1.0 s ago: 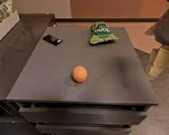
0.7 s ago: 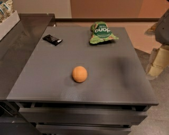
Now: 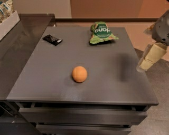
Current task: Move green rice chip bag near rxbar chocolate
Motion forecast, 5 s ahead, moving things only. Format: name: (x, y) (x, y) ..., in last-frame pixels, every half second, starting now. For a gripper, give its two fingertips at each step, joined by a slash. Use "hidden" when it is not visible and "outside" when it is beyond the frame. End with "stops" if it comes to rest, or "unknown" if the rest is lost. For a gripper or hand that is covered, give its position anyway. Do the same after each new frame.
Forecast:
robot gripper: (139, 70)/(145, 32) (130, 63)/(140, 31) (121, 55)/(134, 29) (113, 49)/(128, 28) (106, 47)/(120, 28) (104, 46)/(118, 28) (102, 44)/(116, 28) (101, 43)/(115, 27) (100, 41)/(114, 27) (100, 40)/(114, 26) (100, 40)/(112, 26)

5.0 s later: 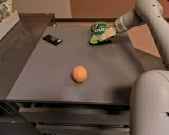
green rice chip bag: (102, 33) (102, 33) (102, 33) (102, 33) (101, 33) (98, 32) (97, 33) (89, 33) (81, 33) (76, 34) (71, 35)
robot gripper: (100, 40)/(112, 26) (99, 39)/(111, 26) (99, 39)/(110, 27) (98, 40)/(109, 28) (100, 38)/(106, 31) (100, 36)/(102, 33) (98, 33)/(100, 31) (91, 31)/(92, 29) (84, 29)/(85, 27) (78, 29)/(80, 26) (73, 29)/(75, 26)

